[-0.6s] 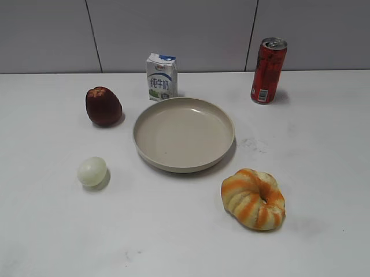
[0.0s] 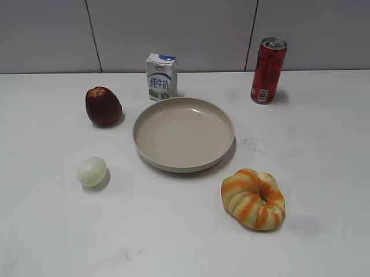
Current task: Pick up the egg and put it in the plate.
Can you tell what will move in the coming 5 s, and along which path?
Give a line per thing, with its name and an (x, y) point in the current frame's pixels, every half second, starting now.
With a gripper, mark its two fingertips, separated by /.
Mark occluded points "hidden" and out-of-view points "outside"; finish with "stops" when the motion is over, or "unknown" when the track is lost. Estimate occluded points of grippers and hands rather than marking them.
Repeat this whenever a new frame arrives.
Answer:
pale white egg: (92, 171) (92, 171) (92, 171) (92, 171) (89, 172) (92, 162) (121, 118) (171, 121) (170, 135) stops
robot's left gripper: outside outside outside (59, 150)/(89, 157) (78, 172)/(106, 178) (83, 180)/(104, 184) (114, 119)/(135, 121) (169, 127)/(188, 132) (163, 137)/(186, 145) (157, 80)/(184, 91) outside/(87, 4)

